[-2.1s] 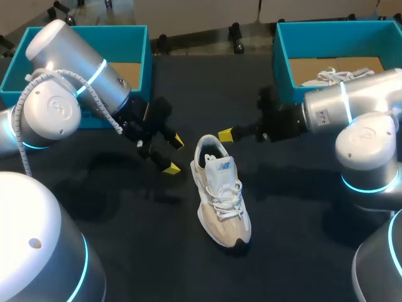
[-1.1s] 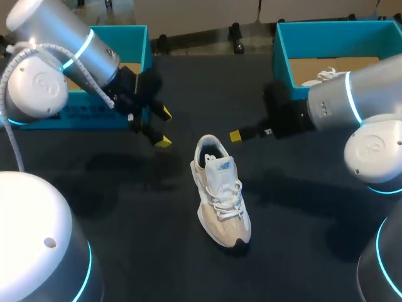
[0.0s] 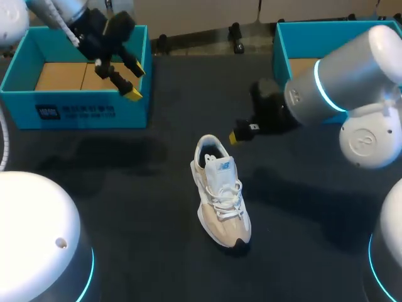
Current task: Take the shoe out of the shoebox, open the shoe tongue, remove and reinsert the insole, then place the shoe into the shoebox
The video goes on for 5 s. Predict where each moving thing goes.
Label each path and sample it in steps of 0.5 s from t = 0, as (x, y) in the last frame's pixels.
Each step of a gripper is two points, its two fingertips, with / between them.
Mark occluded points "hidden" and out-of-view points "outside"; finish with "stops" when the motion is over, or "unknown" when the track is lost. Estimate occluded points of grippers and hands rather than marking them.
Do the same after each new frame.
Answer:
robot's left gripper: (141, 77)/(139, 98) (130, 63)/(131, 85) stops
robot's right gripper: (232, 141)/(232, 141) (230, 145)/(230, 145) (229, 144)/(229, 144) (229, 146)/(229, 146) (219, 146)/(219, 146) (212, 154)/(212, 154) (216, 162)/(216, 162) (216, 173)/(216, 173) (217, 174)/(217, 174) (218, 162)/(218, 162) (215, 163)/(215, 163)

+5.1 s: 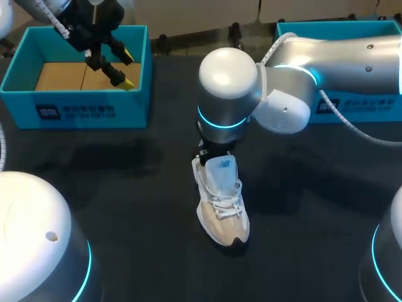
robot's right gripper: (215, 161)/(215, 161) (214, 160)/(214, 160) (214, 164)/(214, 164) (217, 163)/(217, 163) (220, 168)/(220, 168) (217, 170)/(217, 170) (208, 172)/(225, 167) (203, 175)/(233, 167) (202, 173)/(234, 164) (201, 169)/(235, 160) (200, 173)/(235, 165)

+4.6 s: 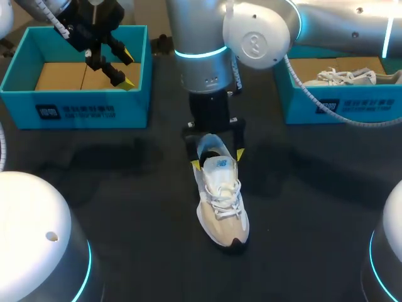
robot's right gripper: (201, 169)/(235, 160) (201, 174)/(236, 166) (210, 173)/(223, 171) (217, 176)/(224, 175) (219, 176)/(226, 174) (220, 180)/(228, 178) (220, 165)/(233, 160) (215, 162)/(245, 149) (213, 163)/(238, 143) (207, 155)/(218, 129) (219, 153)/(223, 124)

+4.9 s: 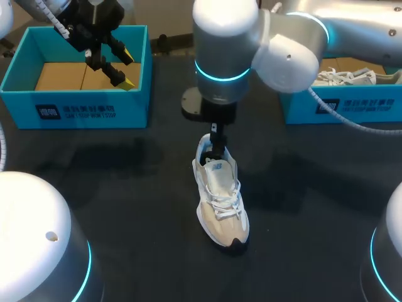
white and beige sneaker: (220, 191) (220, 191) (220, 191) (220, 191) (220, 191) (212, 185) (223, 158) (236, 131) (238, 123) (241, 121) (282, 101)
robot's right gripper: (219, 153)/(222, 124) (219, 149)/(219, 121) (214, 152)/(212, 126) (211, 155)/(210, 134) (211, 153)/(211, 143) (210, 144)/(211, 139) (223, 119)/(223, 115) (235, 95)/(235, 91) (240, 86)/(241, 82) (244, 84)/(245, 79) (278, 65)/(278, 61)

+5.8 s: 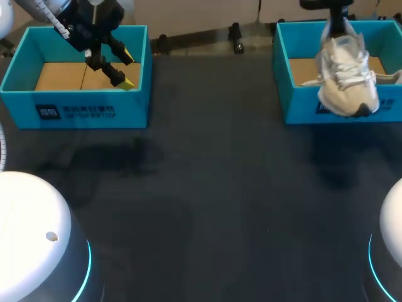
white and beige sneaker: (347, 69) (355, 60) (364, 51) (373, 43) (384, 39) (376, 31) (368, 23) (356, 17) (347, 12) (345, 11) (342, 17)
robot's right gripper: (337, 39)/(337, 35) (357, 21)/(357, 17) (367, 14)/(367, 11) (367, 14)/(367, 11) (380, 10)/(379, 6) (390, 4)/(391, 0) outside outside (393, 5)/(398, 4) (394, 3)/(399, 2) (389, 12)/(394, 11)

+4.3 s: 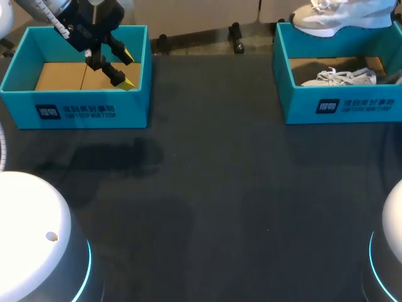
white and beige sneaker: (345, 11) (344, 11) (339, 26) (342, 34) (347, 40) (348, 44) (347, 50) (345, 56) (344, 58) (341, 58) (340, 58)
robot's right gripper: (394, 4)/(399, 2) (392, 5)/(398, 4) (387, 21)/(392, 20) (388, 31)/(393, 30) (393, 37)/(398, 36) (393, 43)/(398, 42) (392, 48)/(397, 48) (389, 55)/(394, 54) (387, 58)/(392, 58) (385, 57)/(390, 57) (382, 58)/(387, 57)

